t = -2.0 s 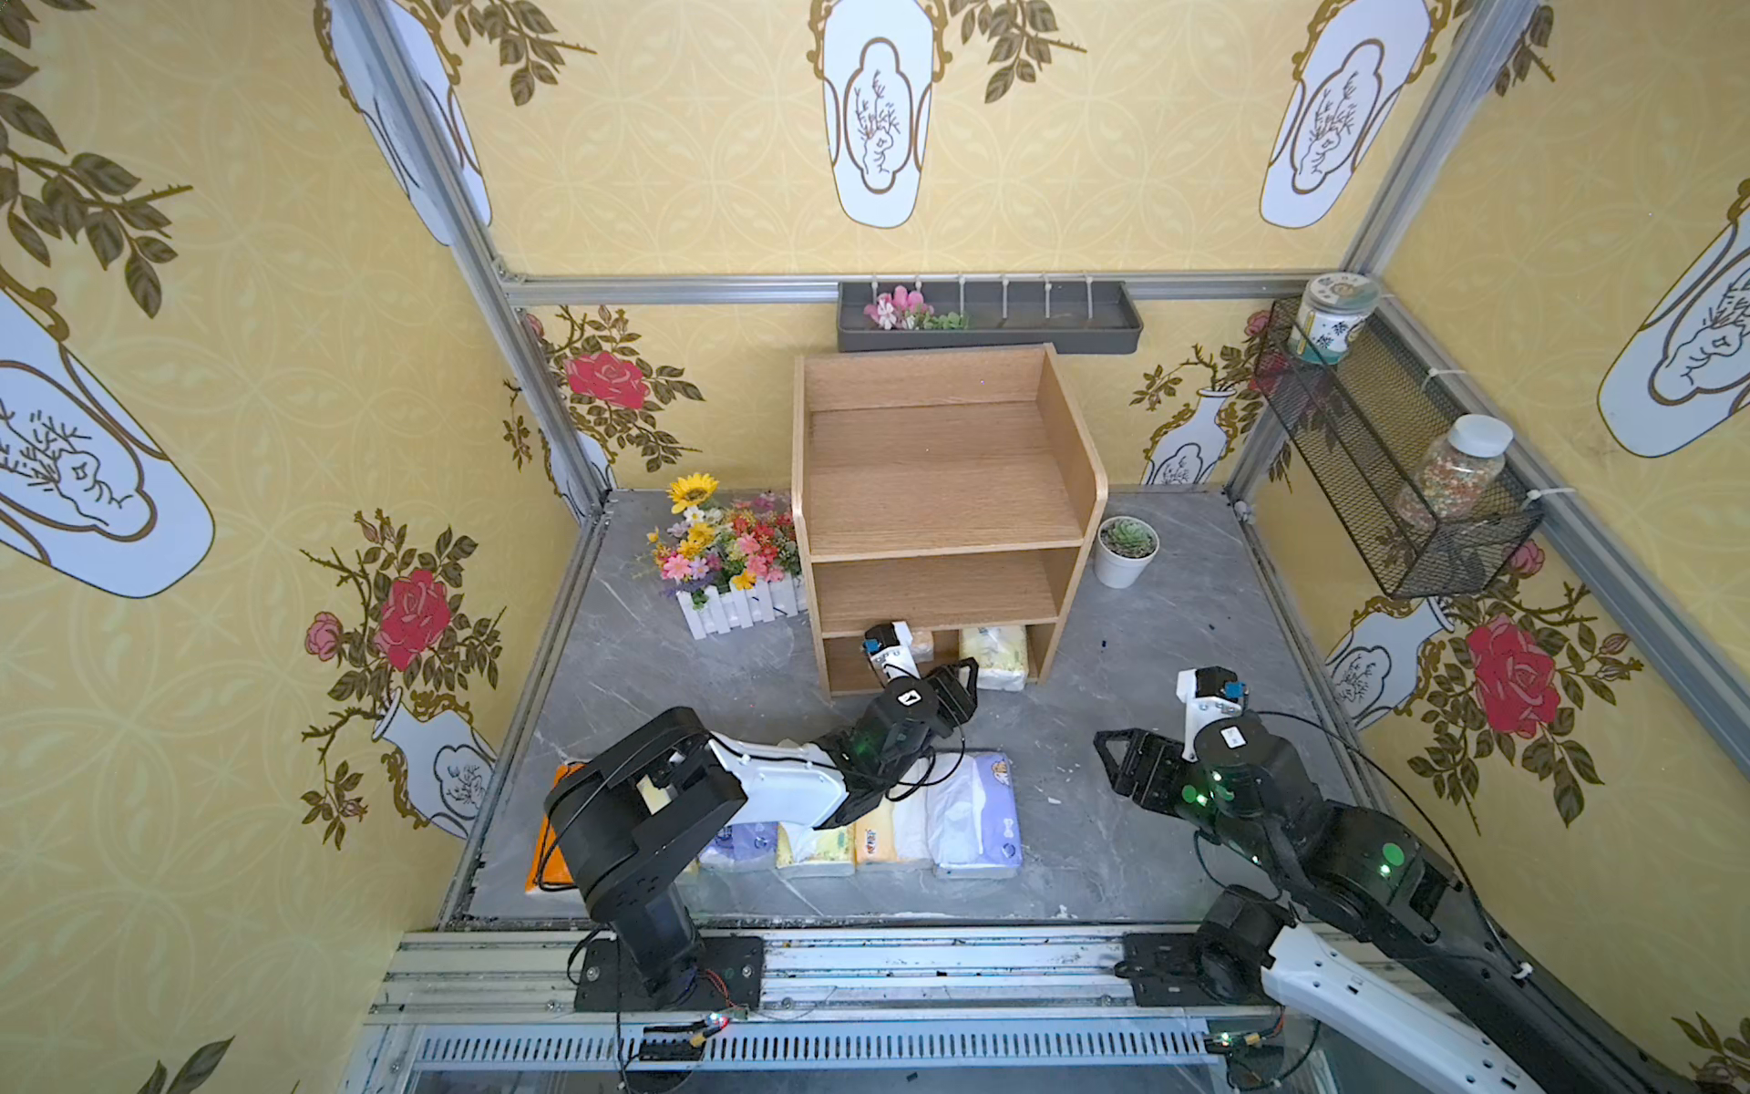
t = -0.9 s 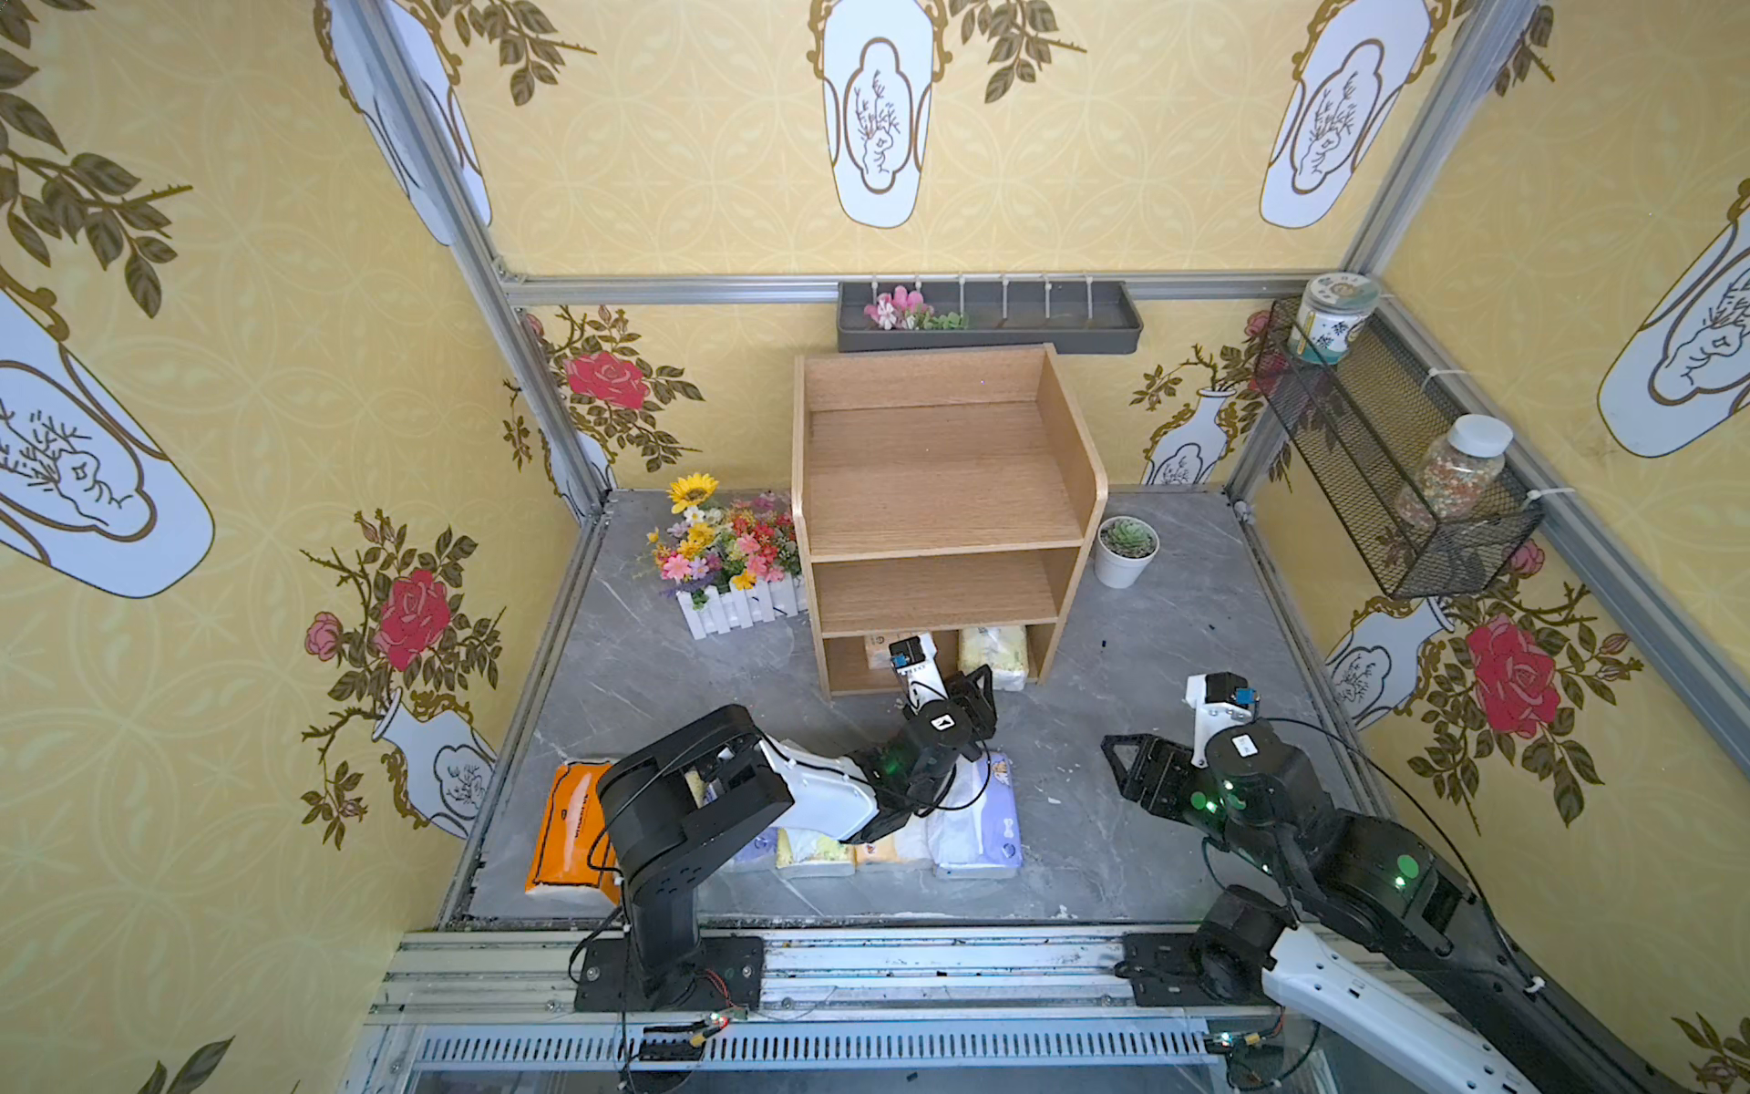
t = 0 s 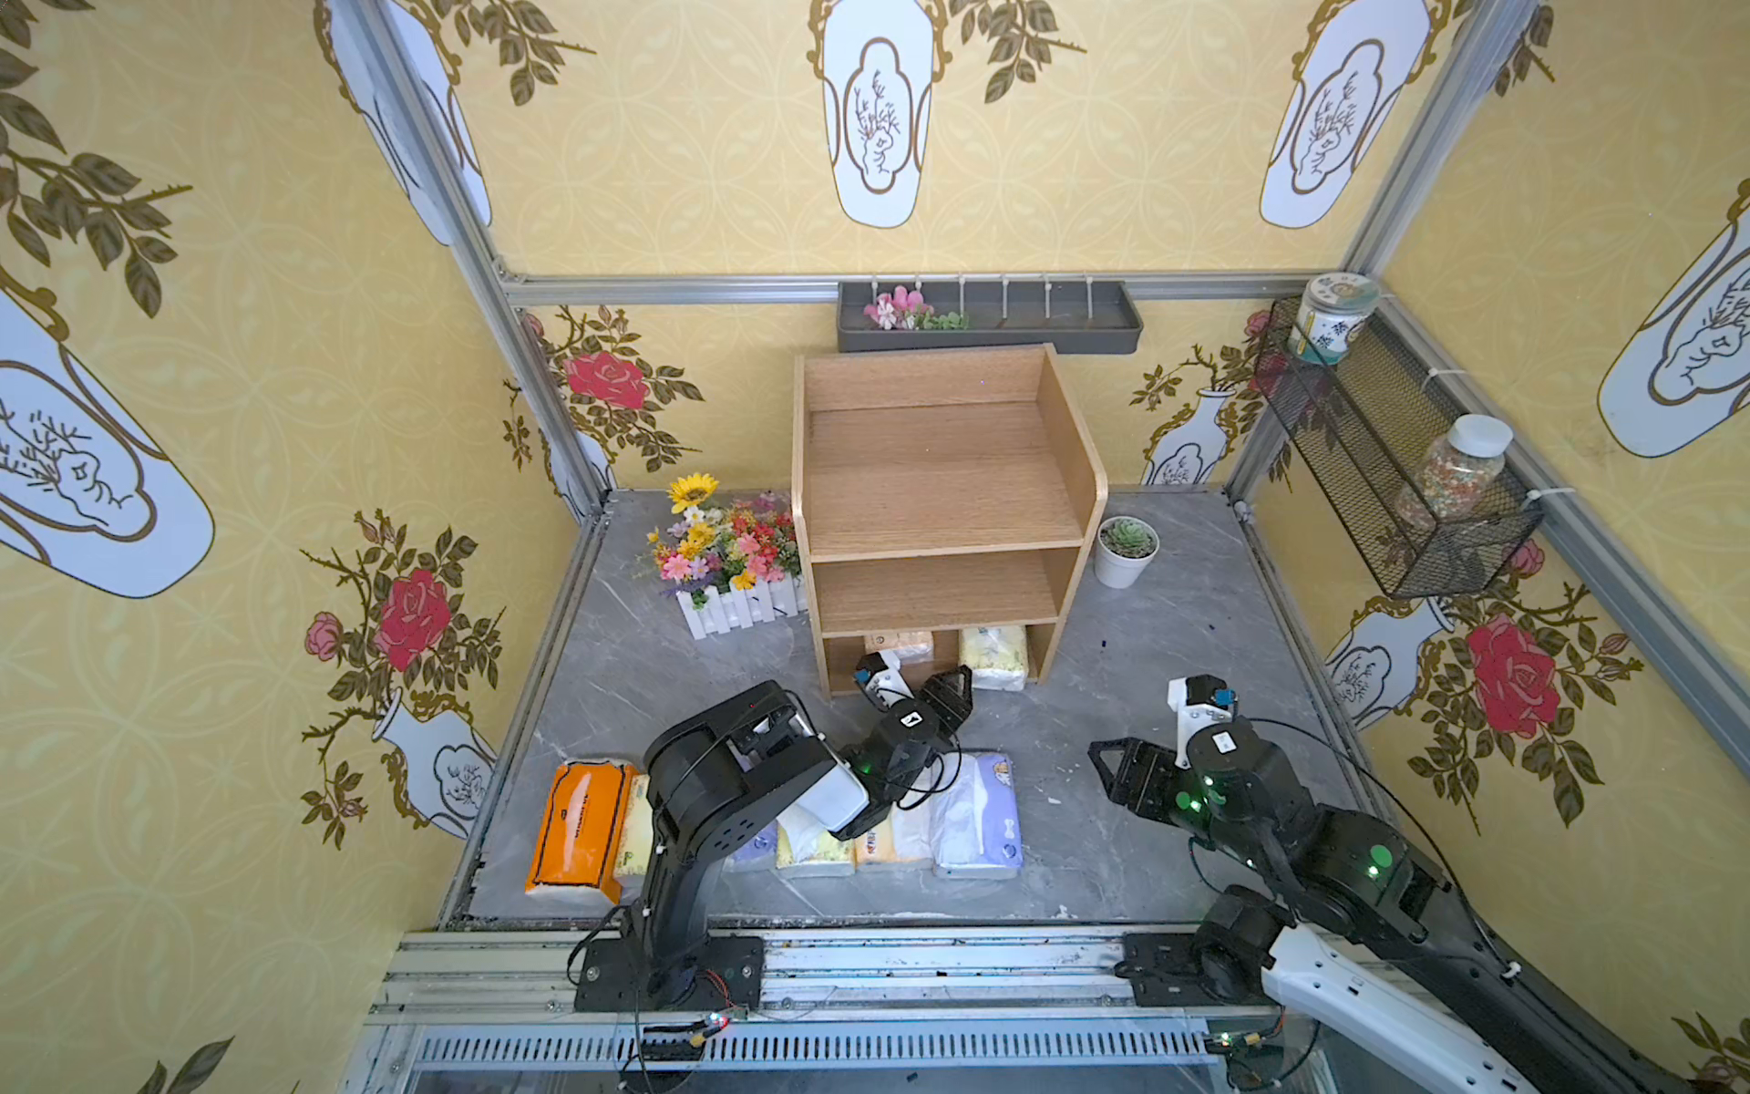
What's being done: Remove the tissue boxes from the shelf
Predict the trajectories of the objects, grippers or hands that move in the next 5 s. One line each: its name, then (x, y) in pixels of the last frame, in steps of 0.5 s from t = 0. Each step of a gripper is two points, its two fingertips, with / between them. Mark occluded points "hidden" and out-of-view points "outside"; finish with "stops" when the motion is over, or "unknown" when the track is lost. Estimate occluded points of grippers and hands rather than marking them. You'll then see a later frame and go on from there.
robot's right gripper: (1091, 749)/(1134, 763) (1059, 765)/(1094, 781) (1061, 760)/(1095, 777) (1063, 759)/(1097, 776) (1064, 758)/(1098, 775) (1066, 758)/(1099, 776) (1067, 752)/(1106, 773) (1026, 727)/(1065, 762) (1010, 672)/(1039, 712) (1000, 671)/(1024, 707) (1000, 663)/(1012, 683)

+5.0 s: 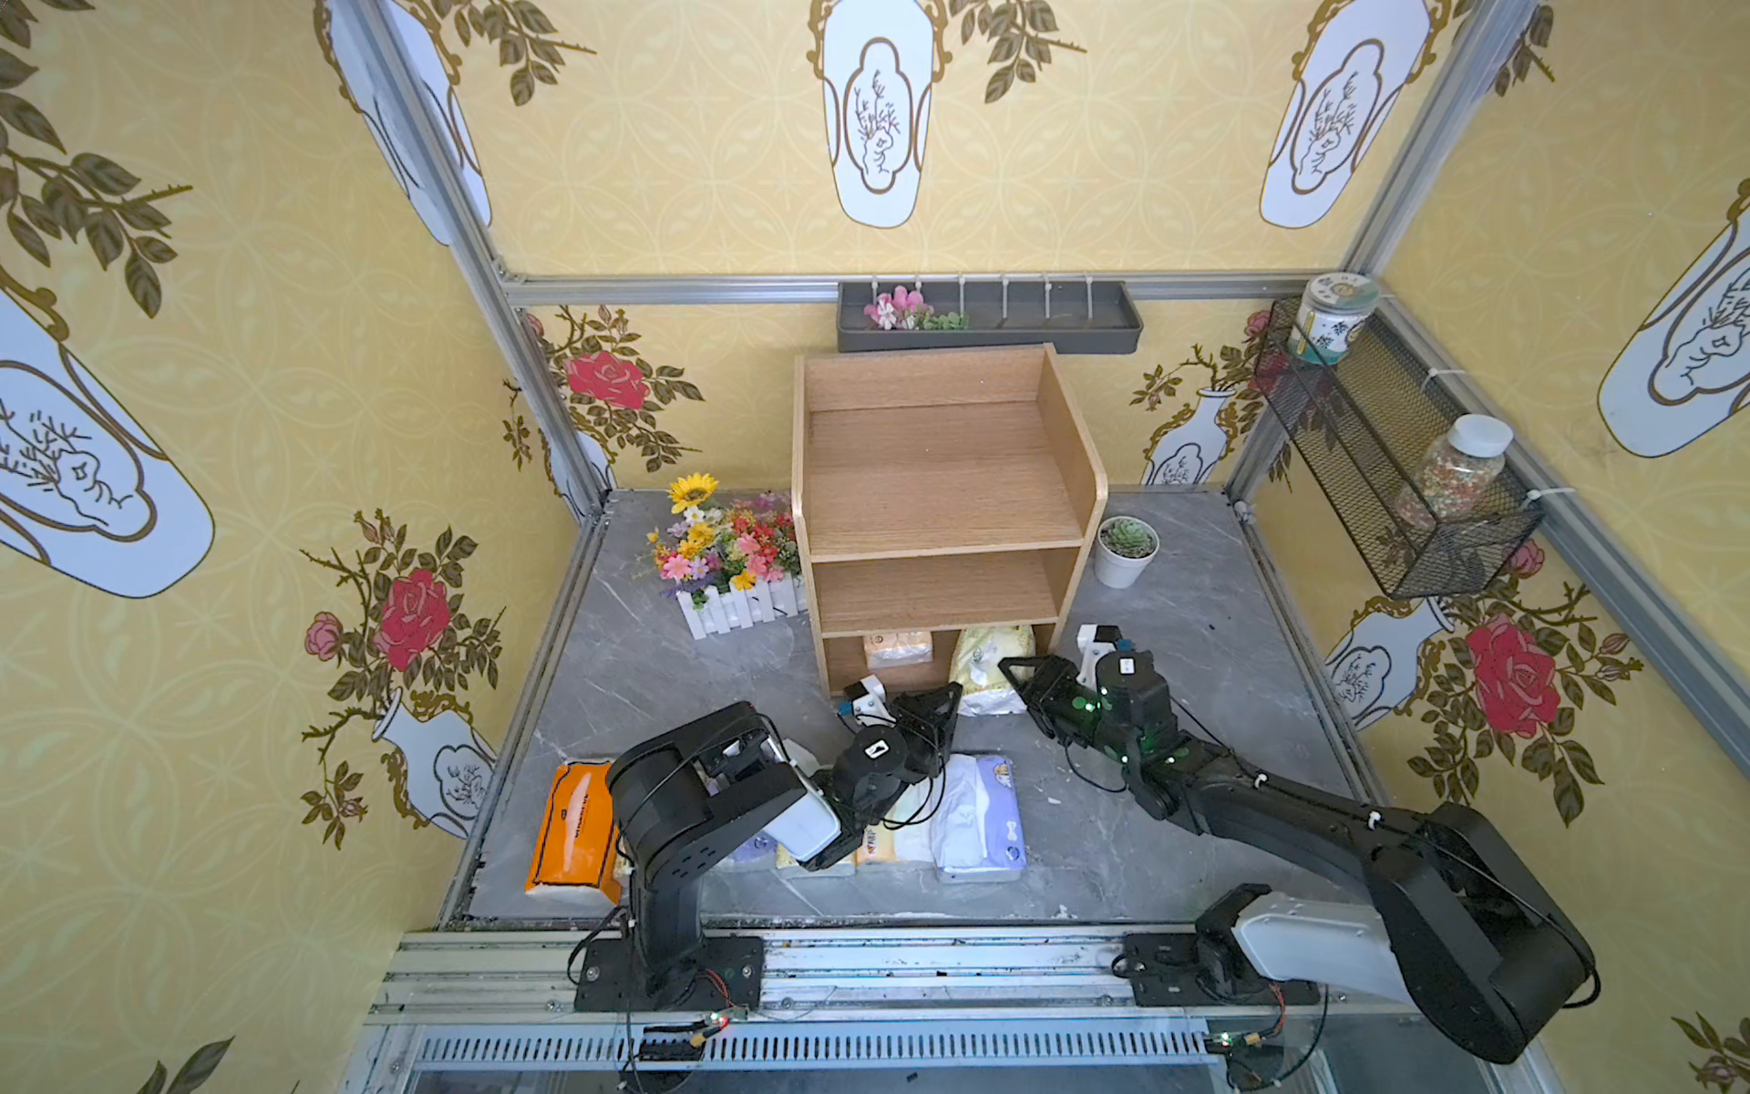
yellow tissue pack: (993, 667) (995, 670) (1039, 711) (1086, 774) (1069, 818) (1069, 818) (1083, 820) (1055, 818) stops
robot's left gripper: (960, 692)/(960, 686) (948, 699)/(952, 674) (931, 691)/(941, 666) (923, 693)/(941, 673) (913, 695)/(930, 676) (905, 699)/(923, 679) (895, 707)/(912, 685) (893, 711)/(910, 689) (870, 712)/(883, 691) (883, 685)/(895, 668) (875, 675)/(893, 656)
robot's right gripper: (1000, 662)/(1012, 682) (1010, 664)/(1019, 678) (1050, 710)/(1064, 721) (1092, 771)/(1115, 781) (1073, 821)/(1095, 830) (1063, 814)/(1112, 836) (1080, 798)/(1127, 819) (1047, 797)/(1082, 814) (1055, 749)/(1097, 765) (1016, 726)/(1053, 736) (1051, 727)/(1089, 739)

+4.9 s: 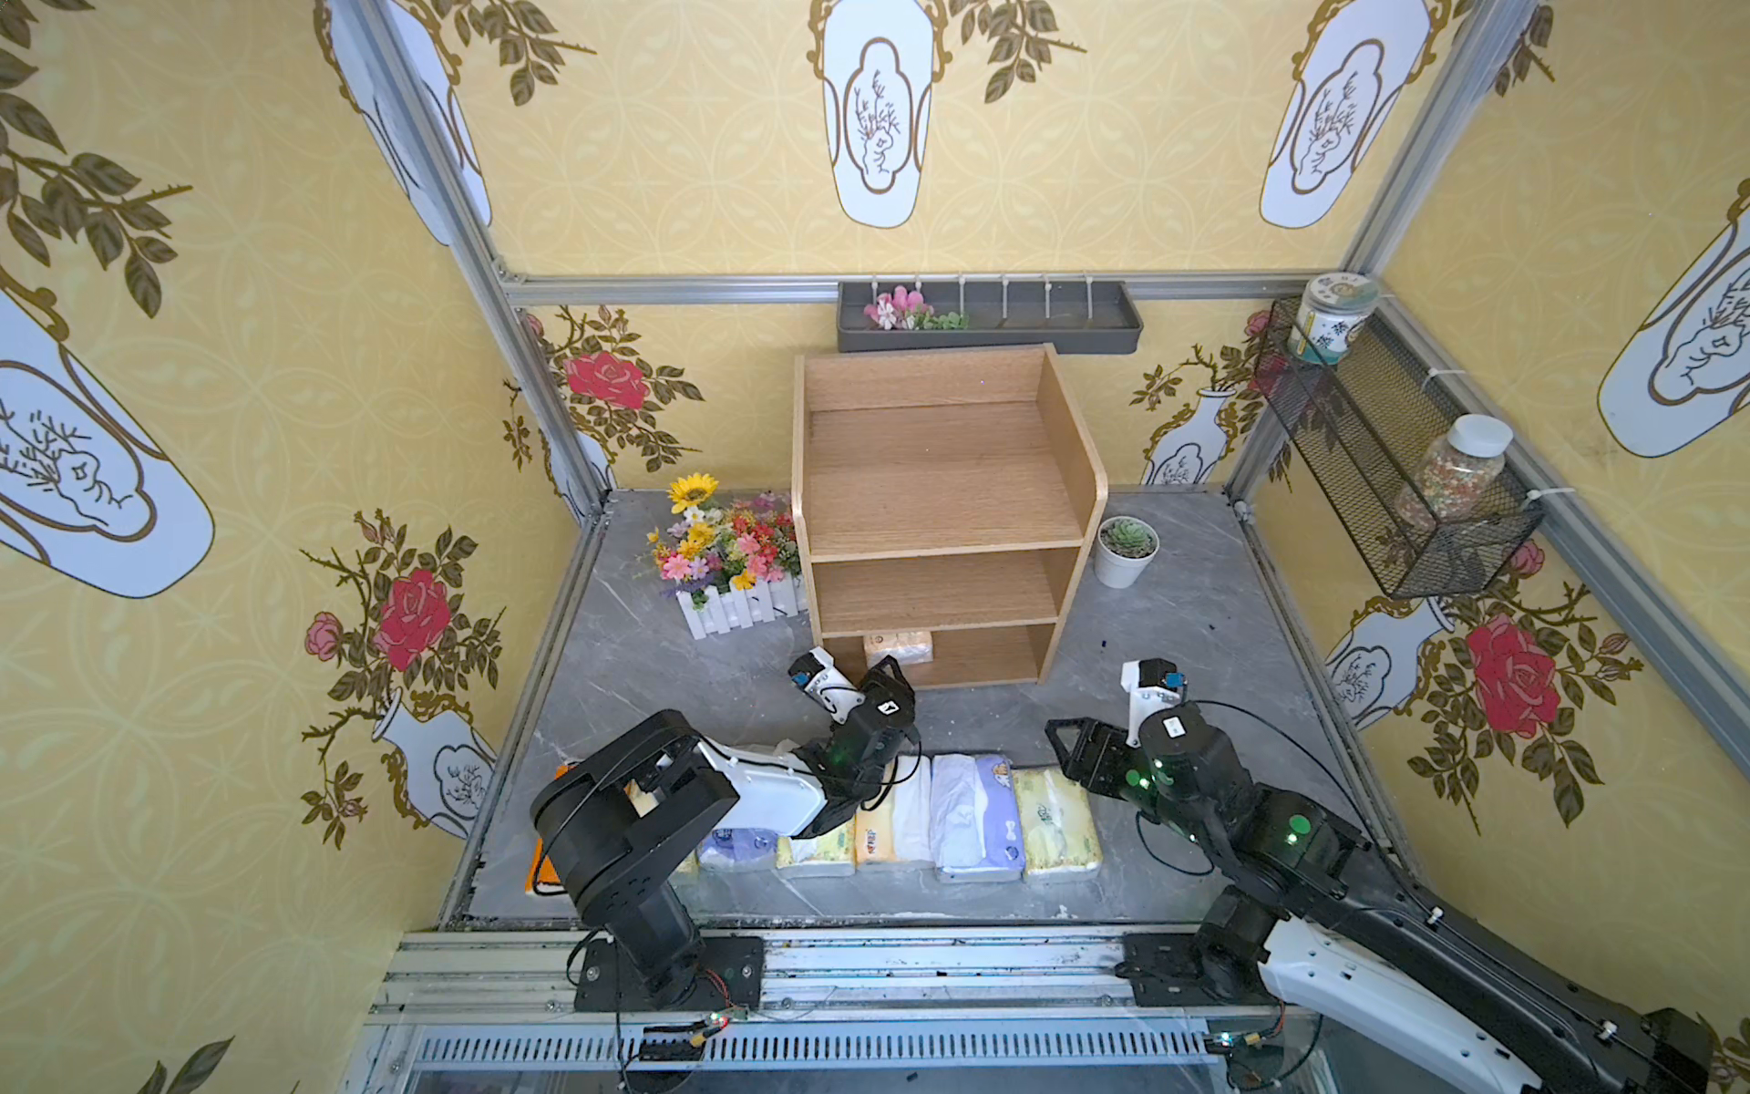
robot's left gripper: (875, 677)/(893, 658) (867, 674)/(888, 652) (863, 665)/(882, 644) (873, 657)/(877, 652) (876, 655)/(877, 654) (866, 684)/(867, 683) (822, 685)/(830, 675) (781, 693)/(794, 676) stops
robot's right gripper: (1048, 726)/(1086, 737) (1058, 727)/(1096, 738) (1064, 728)/(1102, 740) (1073, 730)/(1111, 741) (1079, 730)/(1117, 742) (1035, 734)/(1071, 744) (970, 730)/(1002, 734) (925, 719)/(957, 721) (932, 680)/(952, 695) (933, 663)/(947, 683) (931, 647)/(944, 669)

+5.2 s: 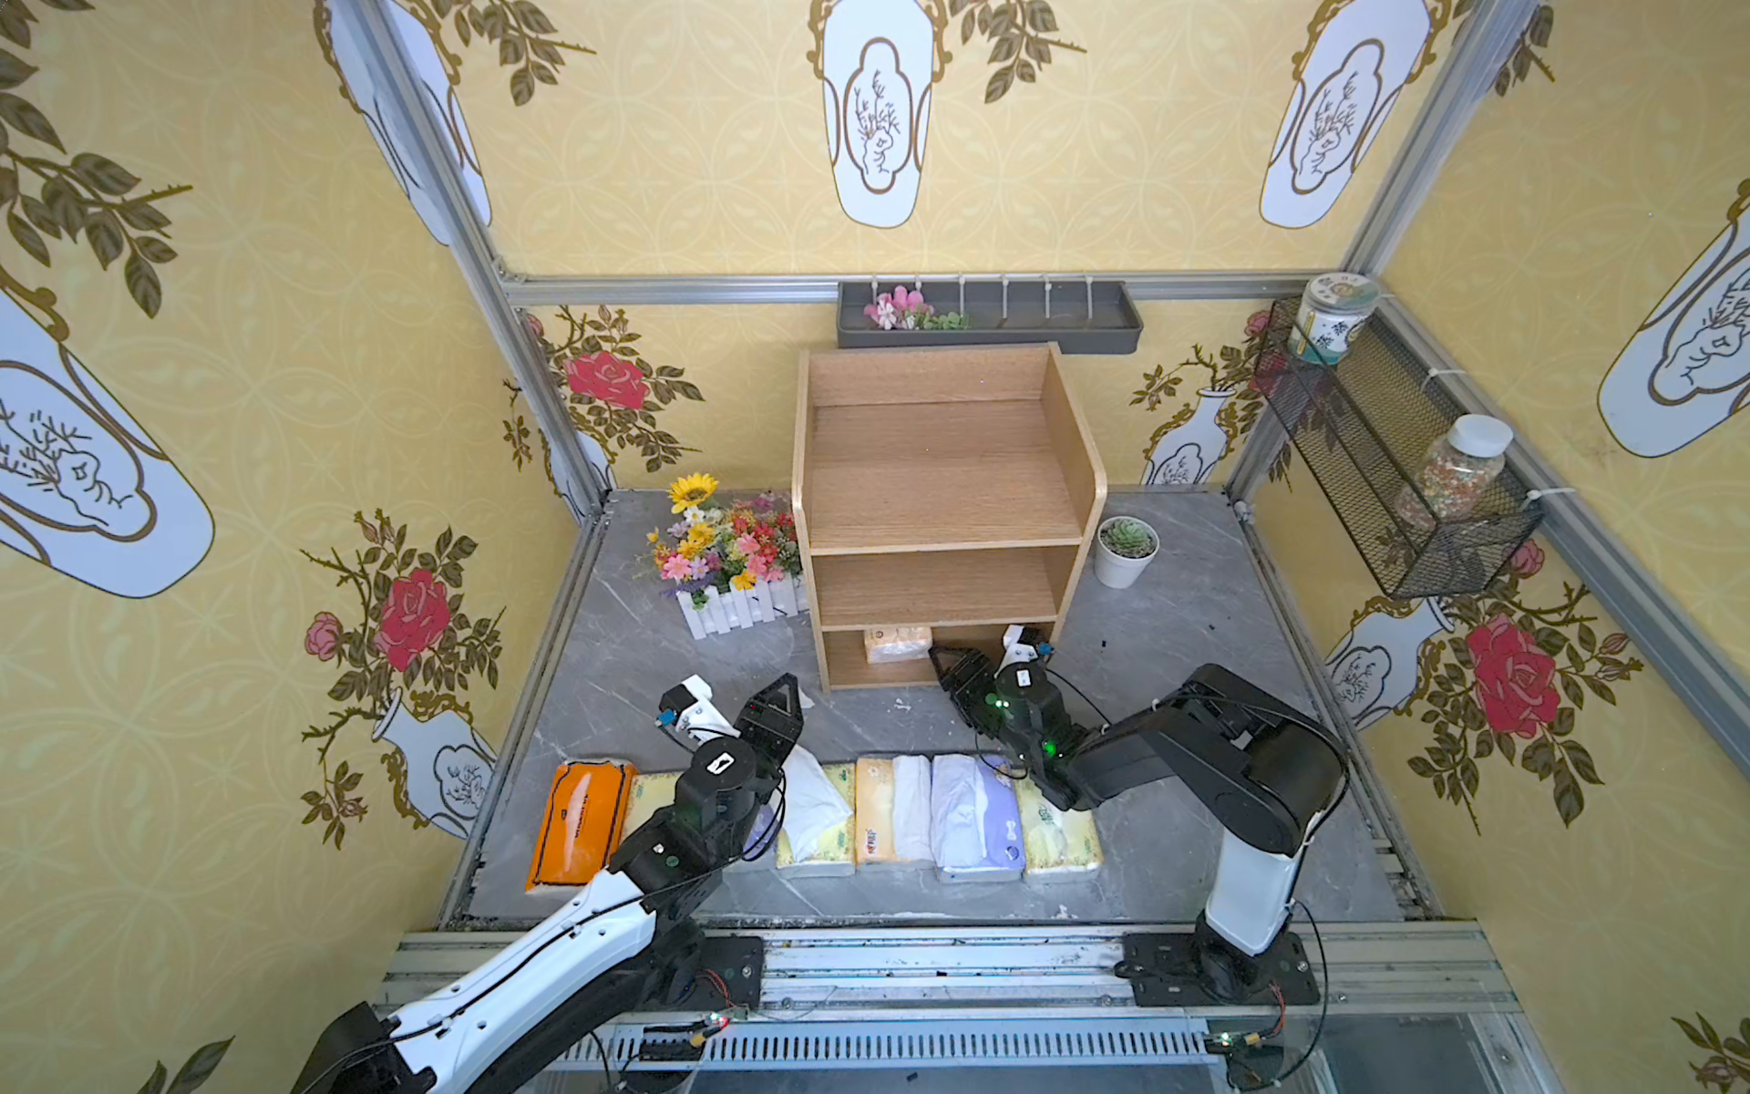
peach tissue pack: (897, 637) (897, 637) (897, 637) (897, 637) (894, 637) (894, 637) (904, 644) (912, 656) (908, 668) stops
robot's left gripper: (782, 694)/(792, 676) (782, 696)/(793, 678) (782, 697)/(793, 679) (783, 698)/(794, 680) (783, 698)/(793, 680) (782, 699)/(793, 680) (783, 696)/(793, 678) (787, 695)/(799, 674) (798, 693)/(812, 667) (807, 693)/(821, 665) (817, 706)/(825, 670)
robot's right gripper: (932, 647)/(945, 669) (932, 638)/(946, 660) (927, 631)/(940, 652) (921, 632)/(935, 649) (918, 623)/(936, 638) (921, 630)/(926, 635) (926, 636)/(927, 637) (945, 656)/(946, 657) (947, 671)/(948, 672) stops

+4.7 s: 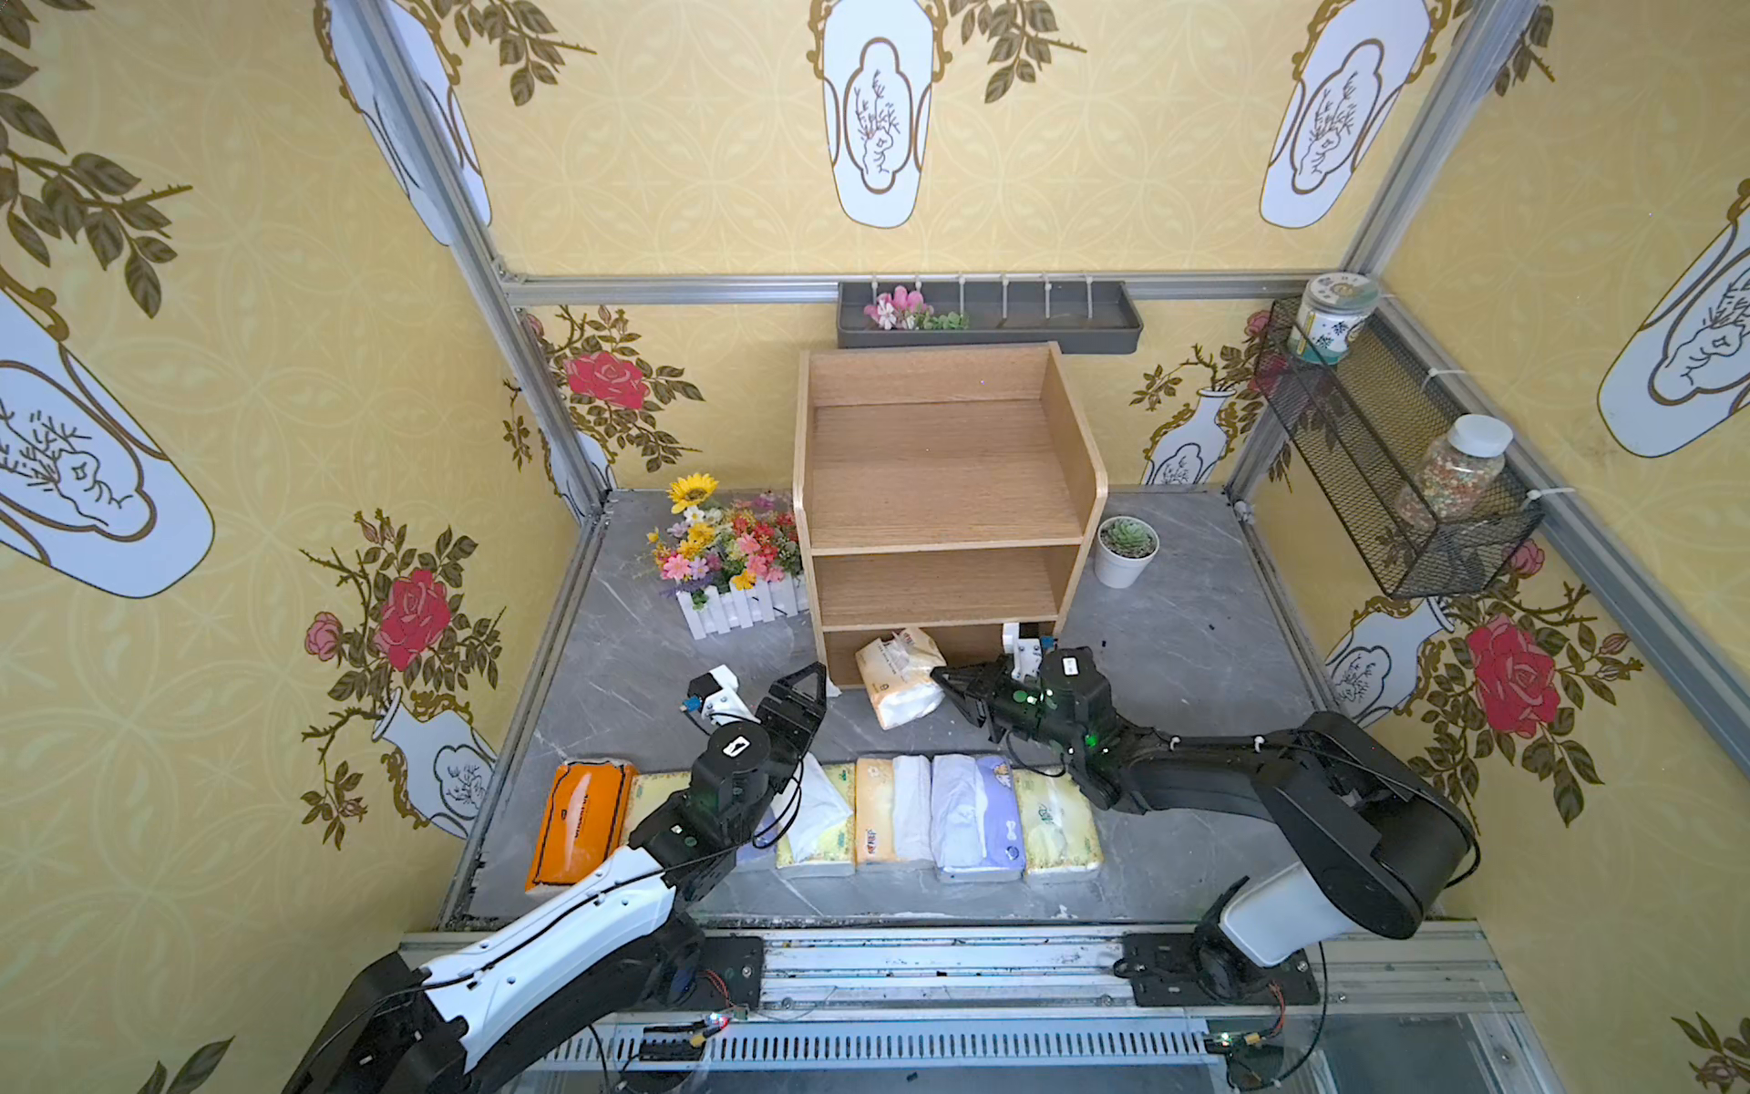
peach tissue pack: (900, 676) (912, 680) (923, 683) (931, 678) (939, 674) (994, 687) (1061, 705) (1140, 763) (1157, 792) (1151, 798) (1143, 800)
robot's left gripper: (809, 696)/(822, 666) (832, 717)/(833, 677) (866, 703)/(859, 658) (896, 700)/(888, 651) (914, 675)/(908, 649) (934, 660)/(933, 650) (1018, 686)/(1021, 676) (1117, 733)/(1127, 722) (1128, 764)/(1142, 751) (1111, 771)/(1145, 743) (1023, 721)/(1061, 697)
robot's right gripper: (933, 671)/(934, 673) (942, 676)/(943, 678) (962, 677)/(962, 679) (961, 676)/(961, 677) (978, 676)/(978, 677) (998, 672)/(1008, 693) (1116, 643)/(1175, 668) (1185, 643)/(1257, 662) (1179, 654)/(1249, 672) (1185, 661)/(1251, 680) (1162, 662)/(1232, 682)

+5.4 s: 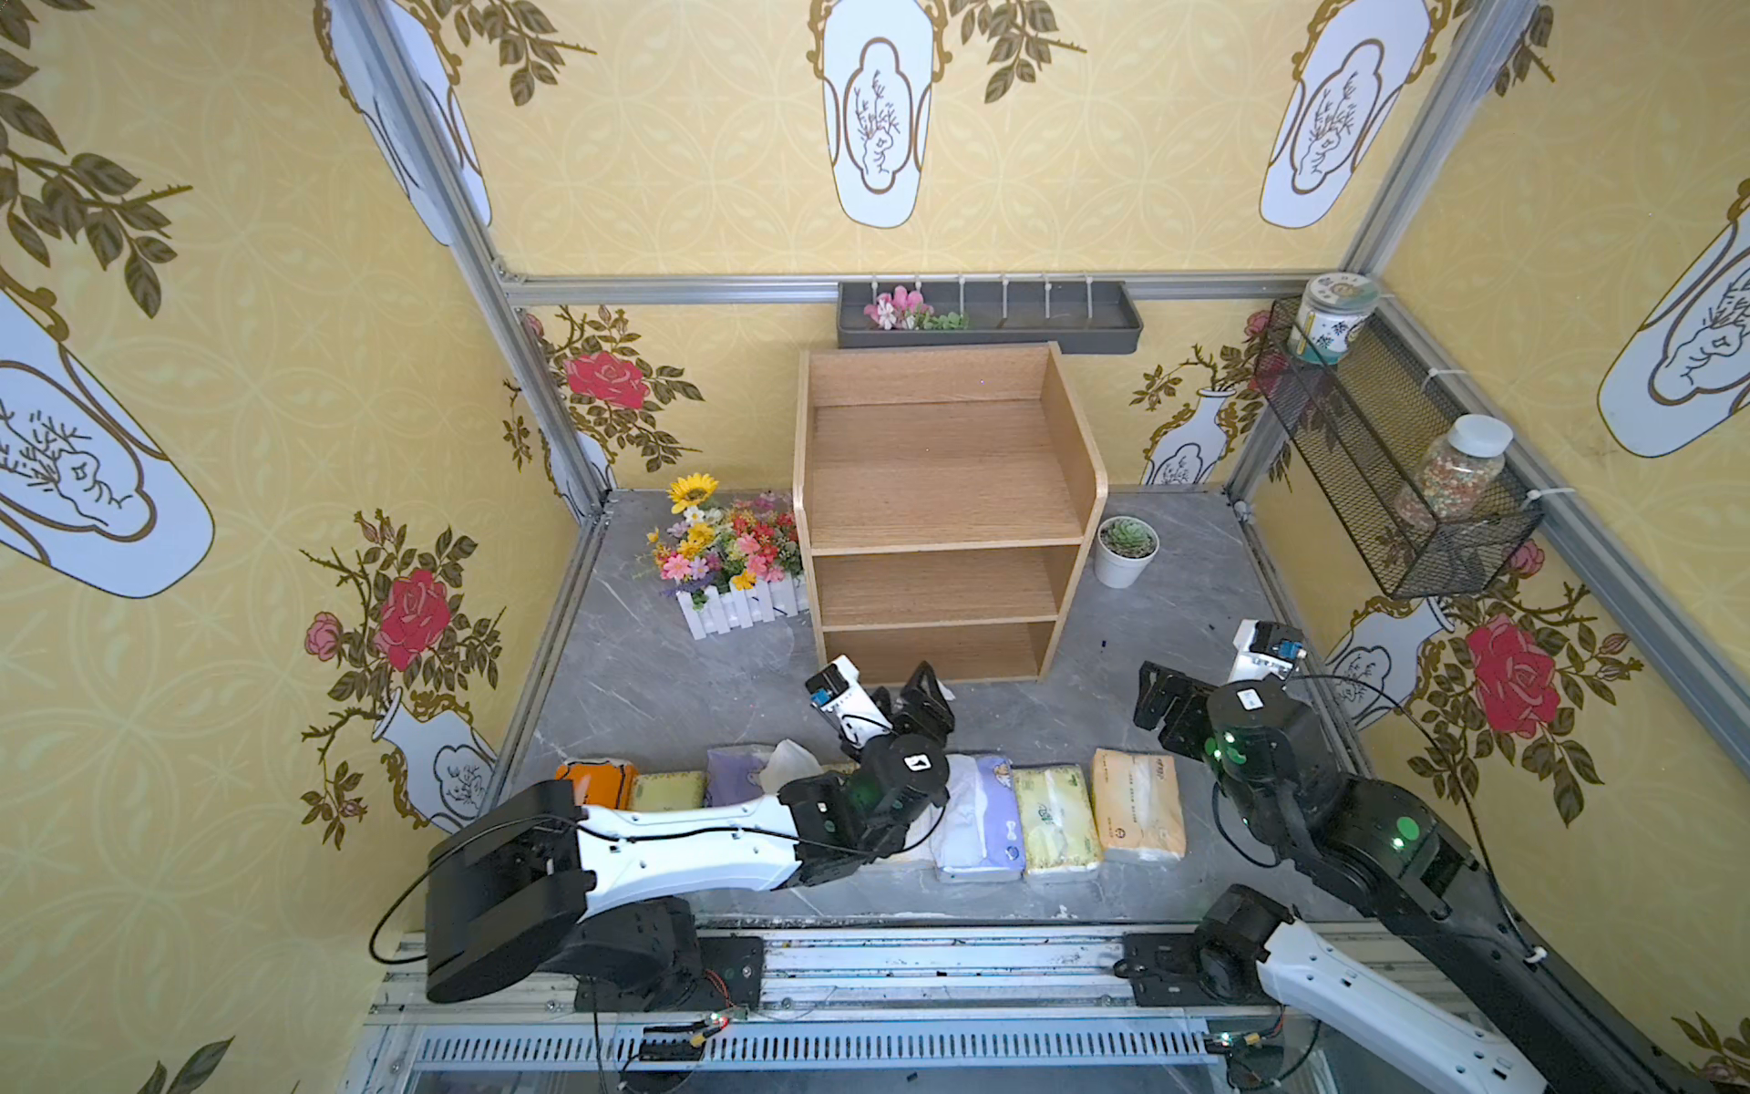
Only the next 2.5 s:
robot's left gripper: (886, 689)/(927, 665) (762, 655)/(814, 618) (656, 636)/(709, 589) (620, 642)/(680, 598) (611, 658)/(678, 624) (627, 688)/(694, 662)
robot's right gripper: (1143, 667)/(1220, 693) (1202, 662)/(1261, 712) (1191, 678)/(1257, 711) (1176, 668)/(1245, 694) (1150, 668)/(1218, 684) (1131, 656)/(1198, 665)

